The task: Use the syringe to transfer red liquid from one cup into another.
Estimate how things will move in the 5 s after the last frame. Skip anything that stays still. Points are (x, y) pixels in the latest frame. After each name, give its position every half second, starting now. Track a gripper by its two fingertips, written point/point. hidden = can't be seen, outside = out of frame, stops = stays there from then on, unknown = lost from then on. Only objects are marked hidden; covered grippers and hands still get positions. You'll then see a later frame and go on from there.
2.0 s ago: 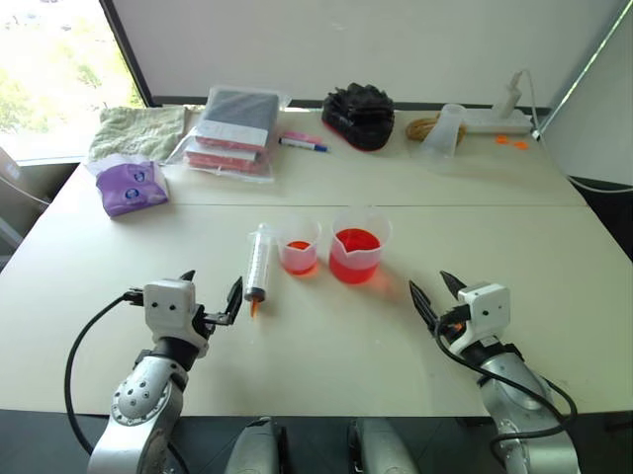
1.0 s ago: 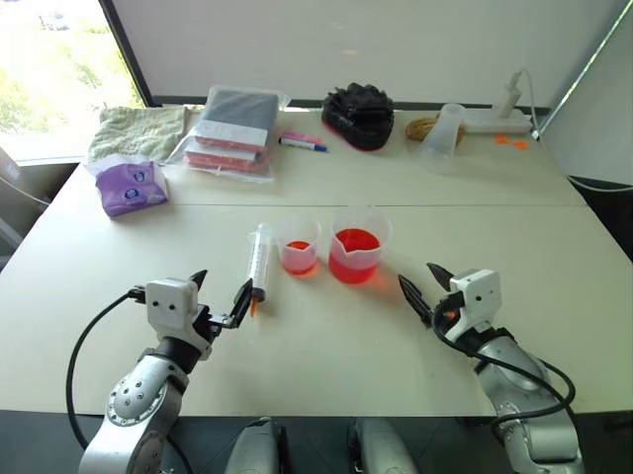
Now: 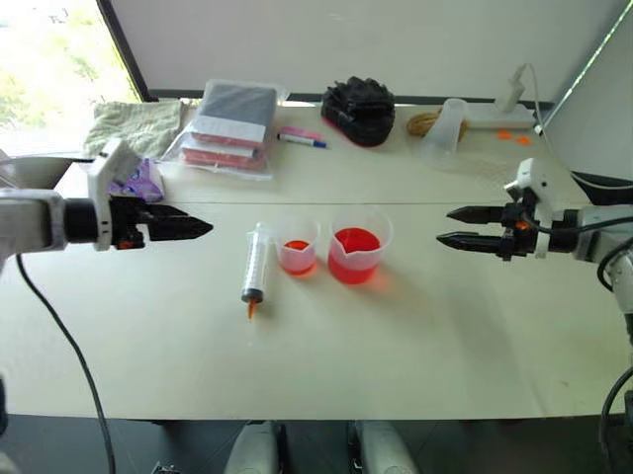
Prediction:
clear syringe with orange tip: (256, 267) (255, 266) (255, 266) (252, 266) (242, 265) (255, 263) (264, 265) (292, 222) (333, 146) (374, 71) (386, 115)
left gripper: (190, 215)/(214, 227) (243, 243)/(267, 250) (244, 251)/(268, 260) (243, 253)/(266, 263) (237, 253)/(260, 262) (247, 249)/(271, 257) (260, 253)/(280, 261) (291, 211)/(309, 217) (335, 138)/(353, 142) (379, 65)/(398, 66) (388, 108)/(408, 116)
right gripper: (446, 214)/(436, 237) (427, 194)/(418, 220) (428, 191)/(418, 218) (426, 181)/(415, 208) (426, 172)/(414, 200) (428, 170)/(415, 199) (429, 168)/(416, 197) (432, 164)/(417, 192) (437, 156)/(418, 186) (441, 149)/(419, 179) (444, 151)/(421, 180)

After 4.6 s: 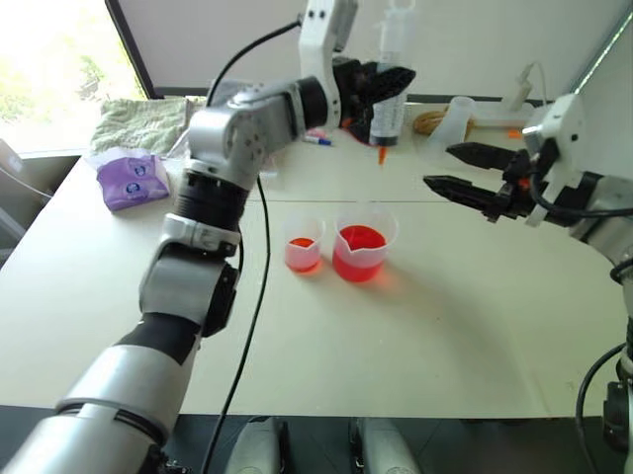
clear syringe with orange tip: (392, 75) (385, 125) (379, 175) (370, 200) (371, 204) (371, 204) (372, 205) (375, 208) (377, 210) (378, 209) (372, 205)
left gripper: (396, 71)/(415, 73) (386, 118)/(406, 127) (376, 164)/(396, 181) (363, 188)/(384, 206) (366, 193)/(386, 212) (366, 193)/(387, 213) (368, 195)/(387, 215) (371, 197)/(391, 217) (373, 198)/(393, 218) (373, 198)/(393, 218) (367, 194)/(387, 213)
right gripper: (445, 149)/(422, 179) (444, 151)/(421, 180) (443, 153)/(419, 182) (432, 153)/(408, 180) (410, 153)/(387, 175) (397, 155)/(369, 171) (395, 154)/(368, 170) (401, 154)/(374, 172) (406, 153)/(380, 173) (414, 154)/(388, 173) (421, 153)/(395, 172)

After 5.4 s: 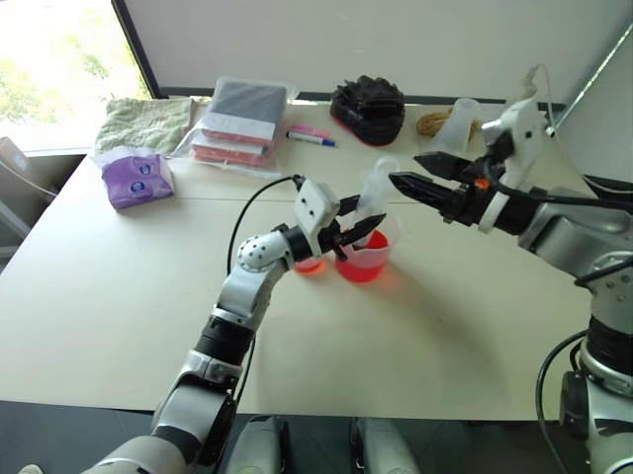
clear syringe with orange tip: (372, 205) (371, 205) (368, 201) (366, 197) (367, 193) (368, 188) (368, 187) (372, 190) (381, 197) stops
left gripper: (367, 195)/(387, 213) (366, 195)/(386, 214) (362, 192)/(382, 210) (359, 189)/(380, 207) (359, 191)/(379, 209) (359, 192)/(379, 210) (359, 193)/(379, 211) (363, 196)/(384, 214) (372, 200)/(393, 220) stops
right gripper: (413, 158)/(388, 176) (400, 150)/(376, 168) (387, 153)/(372, 160) (384, 147)/(371, 152) (385, 140)/(371, 146) (386, 133)/(373, 139) (387, 129)/(374, 136) (397, 127)/(379, 139) (424, 122)/(391, 147) (428, 140)/(401, 169) (438, 198)/(424, 233)

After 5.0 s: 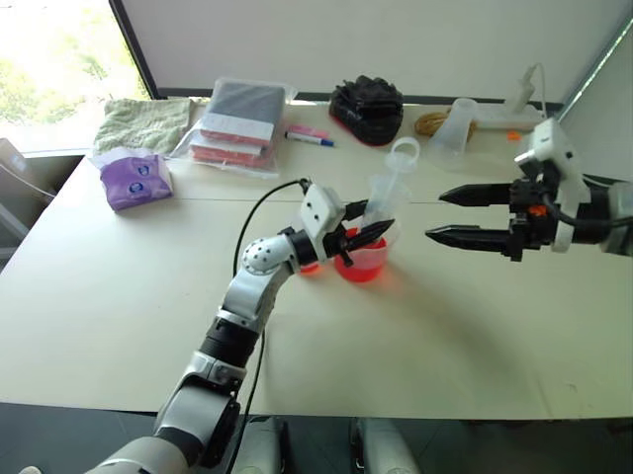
clear syringe with orange tip: (383, 197) (374, 158) (339, 148) (305, 137) (297, 162) (300, 172) (299, 172) (298, 172) (295, 173) (294, 175) (300, 178)
left gripper: (374, 199)/(396, 219) (363, 163)/(388, 182) (330, 155)/(355, 172) (297, 148)/(323, 162) (290, 167)/(314, 182) (293, 175)/(316, 192) (291, 175)/(315, 191) (290, 175)/(314, 191) (288, 175)/(311, 190) (287, 177)/(310, 192) (293, 181)/(315, 196)
right gripper: (438, 198)/(424, 233) (432, 201)/(421, 238) (421, 193)/(411, 230) (409, 185)/(400, 223) (389, 132)/(372, 166) (357, 87)/(332, 107) (325, 98)/(305, 113) (315, 105)/(295, 115) (304, 109)/(287, 115) (301, 111)/(288, 117) (304, 118)/(292, 123)

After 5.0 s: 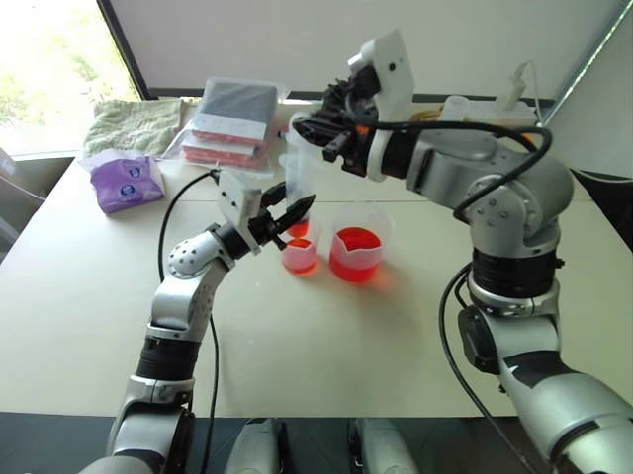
clear syringe with orange tip: (300, 178) (308, 177) (307, 180) (306, 183) (304, 183) (296, 182) (284, 176) (278, 158) (252, 129) (221, 154) (240, 240)
left gripper: (293, 181)/(315, 196) (301, 175)/(324, 190) (300, 174)/(324, 190) (299, 174)/(323, 190) (297, 176)/(321, 192) (290, 175)/(315, 192) (277, 170)/(302, 184) (273, 154)/(297, 165) (247, 123)/(271, 125) (215, 143)/(236, 141) (232, 226)/(252, 226)
right gripper: (304, 118)/(292, 123) (309, 122)/(298, 127) (307, 128)/(296, 134) (306, 134)/(294, 141) (304, 135)/(292, 142) (299, 132)/(284, 141) (294, 136)/(264, 165) (341, 140)/(317, 163) (368, 148)/(346, 166) (363, 158)/(342, 175) (361, 171)/(340, 187)

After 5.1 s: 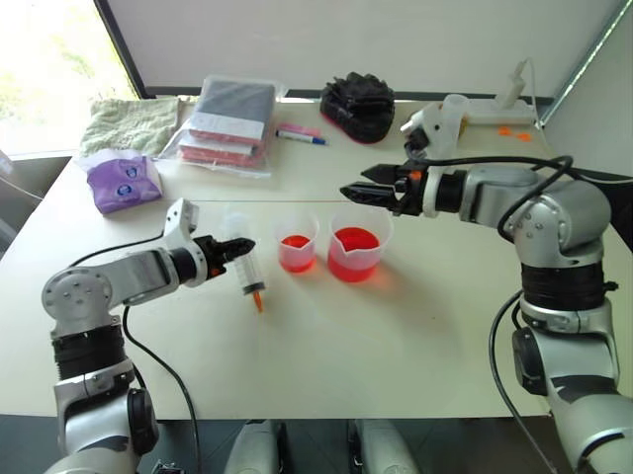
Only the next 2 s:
left gripper: (235, 243)/(255, 243) (237, 248)/(259, 250) (236, 244)/(266, 247) (228, 227)/(256, 227) (209, 241)/(239, 255)
right gripper: (360, 174)/(339, 190) (361, 175)/(340, 192) (363, 174)/(342, 191) (378, 184)/(360, 204) (408, 241)/(401, 271)

